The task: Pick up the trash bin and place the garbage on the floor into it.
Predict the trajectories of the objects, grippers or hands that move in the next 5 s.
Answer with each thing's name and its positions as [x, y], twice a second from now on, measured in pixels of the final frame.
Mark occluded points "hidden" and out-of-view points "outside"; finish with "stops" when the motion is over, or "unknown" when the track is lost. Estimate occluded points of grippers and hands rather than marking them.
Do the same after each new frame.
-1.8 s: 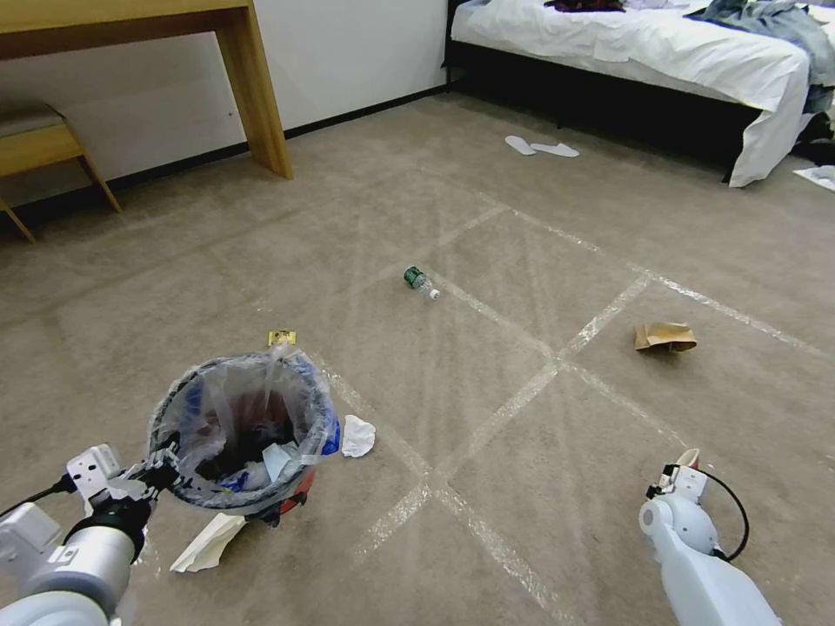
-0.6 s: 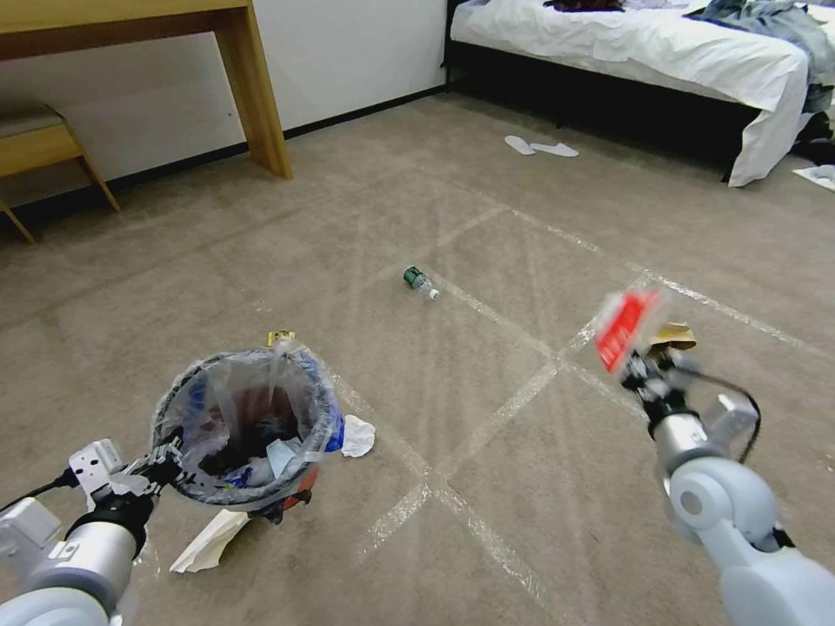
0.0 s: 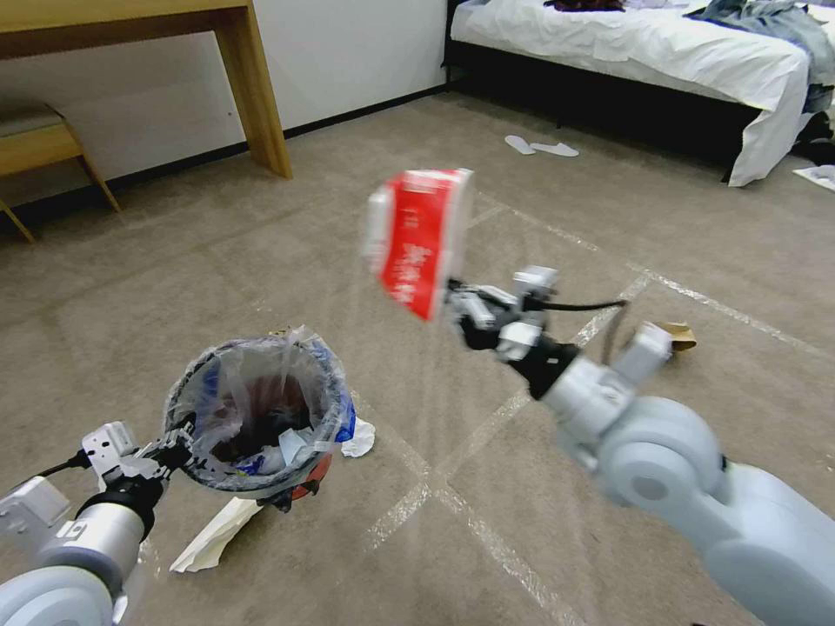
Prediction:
trash bin with plastic liner: [258, 419] [258, 415] [258, 415] [258, 416] [258, 417] [257, 417] [256, 417] [254, 417] [253, 417] [247, 420] [228, 422]
red and white paper cup: [417, 243] [257, 310] [257, 361] [266, 376] [270, 387] [274, 395] [279, 404] [278, 447] [278, 447] [270, 449] [254, 450]
robot's left gripper: [186, 424] [186, 421] [189, 420] [187, 423] [186, 424] [186, 424] [185, 425] [184, 426] [182, 426] [172, 429] [153, 434]
robot's right gripper: [424, 276] [295, 335] [291, 384] [296, 400] [304, 409] [303, 414] [308, 413] [308, 408] [302, 340] [421, 180] [620, 157]

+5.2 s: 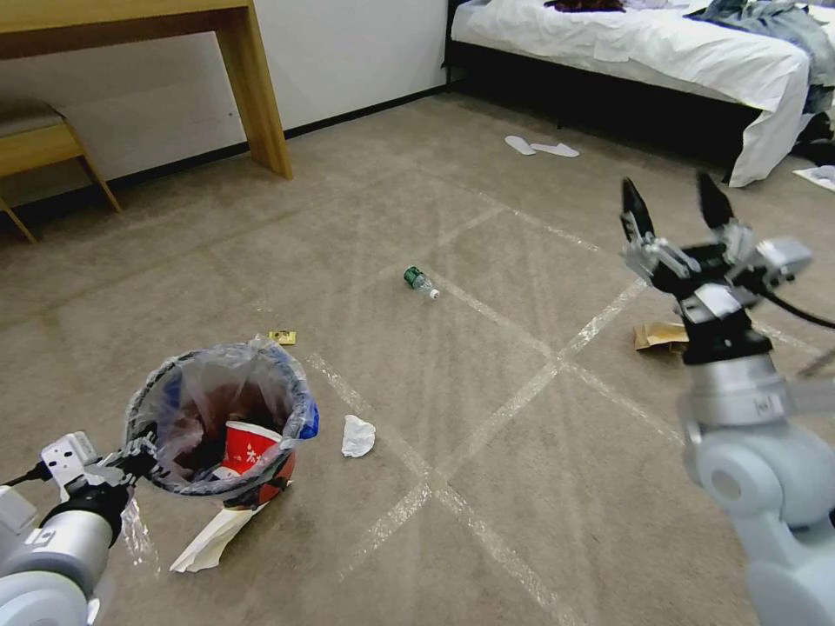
trash bin with plastic liner: [221, 423] [212, 422] [204, 421] [203, 419] [204, 417] [207, 417] [210, 417] [206, 419] [200, 422] [193, 425] [188, 425]
red and white paper cup: [248, 451] [241, 450] [236, 448] [237, 446] [238, 445] [240, 446] [242, 446] [239, 447] [234, 449] [229, 451] [225, 451]
crumpled white tissue: [357, 436] [357, 436] [357, 437] [355, 451] [352, 472] [351, 486] stops
plastic bottle with green label: [420, 282] [420, 282] [420, 283] [419, 290] [419, 299] [419, 306] stops
robot's left gripper: [147, 434] [128, 437] [131, 436] [130, 434] [128, 434] [133, 435] [138, 434] [132, 438] [130, 442] [121, 445] [110, 448]
robot's right gripper: [679, 196] [688, 309] [653, 333] [642, 336] [634, 340] [630, 343] [619, 343] [571, 332] [464, 386] [377, 450] [366, 493]

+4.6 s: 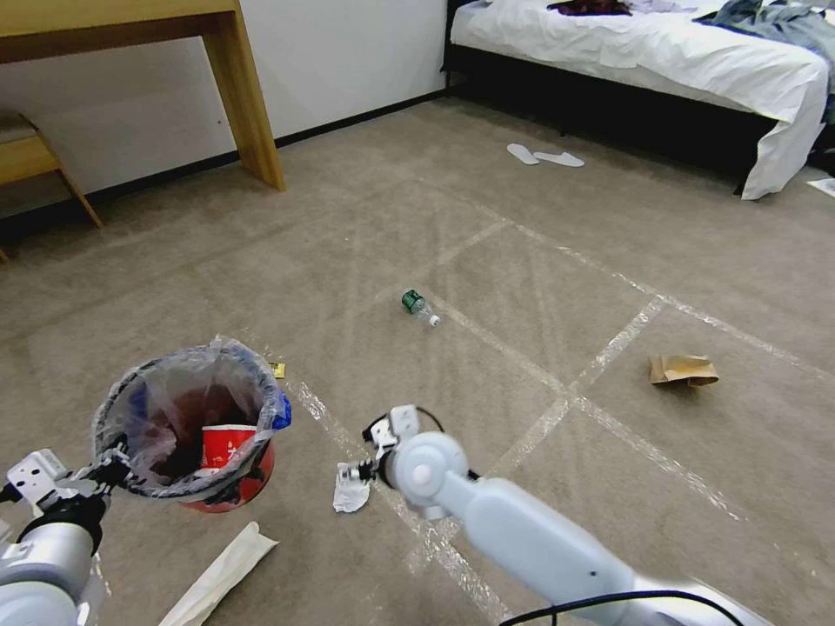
trash bin with plastic liner: [192, 425] [187, 425] [183, 425] [182, 425] [182, 425] [184, 424] [186, 424] [188, 424] [192, 421] [209, 417] [233, 417]
red and white paper cup: [228, 451] [224, 451] [221, 451] [220, 451] [220, 451] [222, 450] [224, 449] [224, 449] [229, 447] [245, 444] [267, 444]
crumpled white tissue: [351, 488] [351, 488] [351, 488] [351, 488] [351, 487] [349, 482] [348, 480] [348, 481] [355, 451] [382, 356] [392, 262]
robot's left gripper: [116, 446] [110, 448] [108, 449] [107, 450] [109, 449] [111, 449] [115, 447] [114, 448] [117, 445] [135, 437] [166, 430]
robot's right gripper: [372, 465] [364, 493] [357, 491] [350, 492] [348, 489] [351, 489] [357, 488] [357, 490] [365, 468] [417, 365] [411, 275]

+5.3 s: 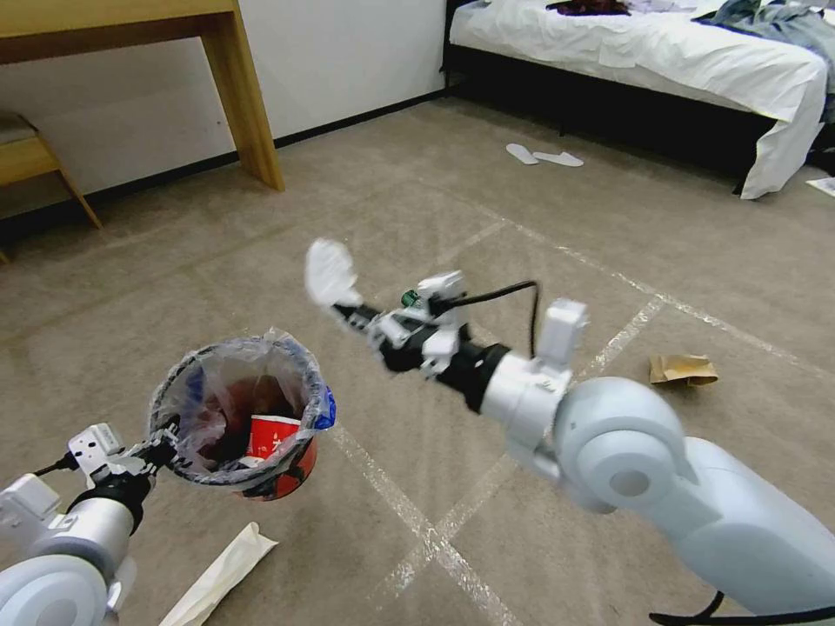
trash bin with plastic liner: [240, 415] [240, 415] [234, 412] [231, 412] [226, 414] [224, 416] [223, 415] [219, 414] [216, 414] stops
red and white paper cup: [273, 442] [271, 442] [266, 440] [265, 440] [260, 441] [257, 444] [258, 444] [257, 442] [253, 442] [249, 442] [246, 441]
crumpled white tissue: [331, 275] [243, 360] [219, 390] [233, 404] [245, 412] [241, 426] [240, 438] [235, 447] [229, 448] [224, 448] [221, 448]
robot's left gripper: [170, 427] [169, 427] [163, 425] [163, 425] [157, 427] [155, 427] [154, 429] [151, 429] [147, 431] [141, 432] [135, 431]
robot's right gripper: [355, 305] [272, 383] [248, 406] [261, 418] [271, 430] [266, 432] [263, 433] [248, 406] [309, 249] [541, 194] [666, 274]

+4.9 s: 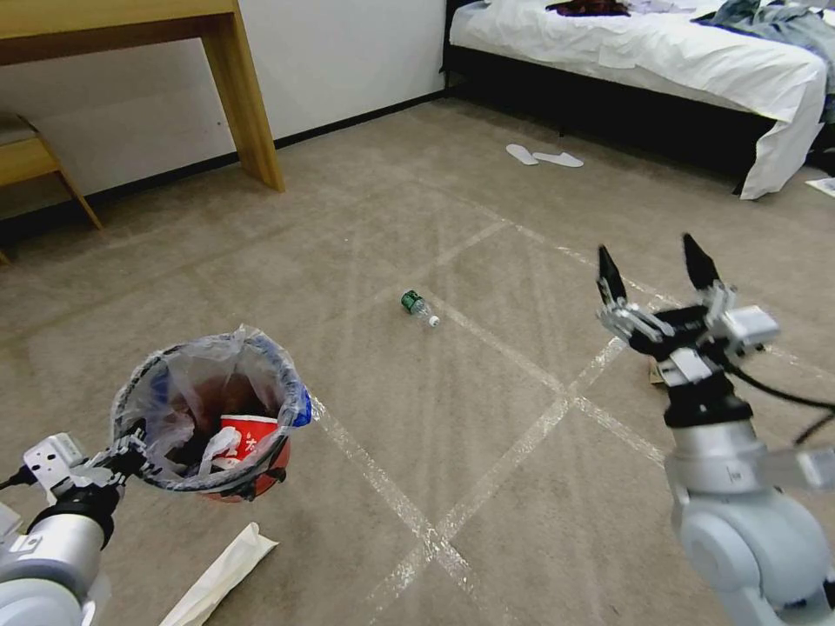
plastic bottle with green label: [419, 306] [419, 306] [418, 316] [418, 344] [420, 380] [422, 415] [424, 425] [425, 435] [425, 455] stops
robot's right gripper: [656, 259] [655, 325] [649, 328] [645, 326] [644, 328] [640, 329] [630, 330] [624, 329] [622, 329] [565, 333] [471, 418]

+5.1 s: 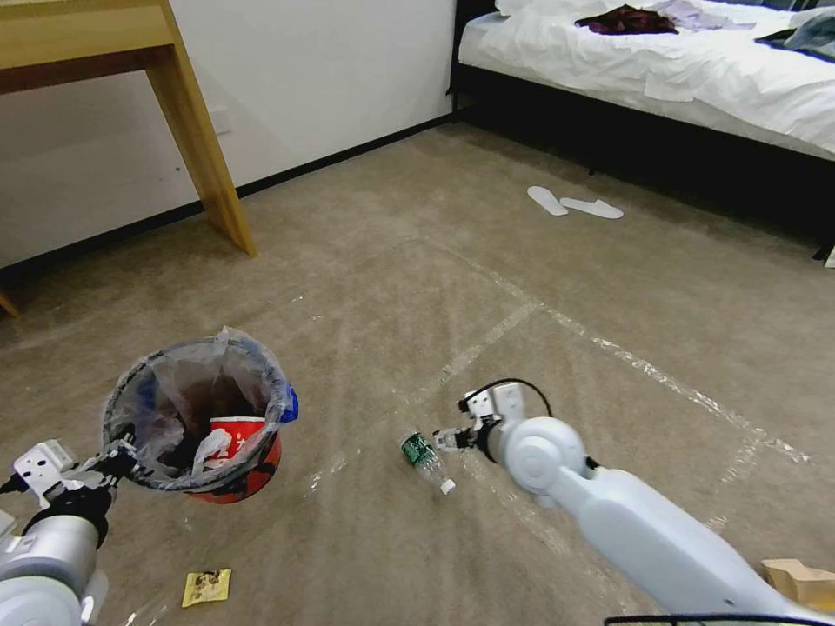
trash bin with plastic liner: [198, 416] [194, 417] [191, 417] [190, 416] [191, 416] [200, 415] [223, 415] [238, 418] stops
red and white paper cup: [235, 442] [231, 444] [228, 444] [227, 442] [228, 442] [236, 442] [257, 442] [272, 444] stops
crumpled white tissue: [211, 449] [208, 450] [206, 450] [205, 449] [205, 449] [214, 448] [235, 448] [248, 449] stops
plastic bottle with green label: [425, 460] [425, 460] [425, 460] [425, 460] [425, 452] [434, 392] [403, 303] [321, 291] [278, 326] [236, 361] [228, 388]
robot's left gripper: [125, 436] [118, 438] [115, 441] [117, 439] [117, 439] [123, 438] [154, 434] [171, 431] stops
robot's right gripper: [463, 426] [436, 451] [421, 453] [428, 455] [427, 454] [439, 401] [429, 279] [305, 310] [237, 372] [220, 372] [238, 386]

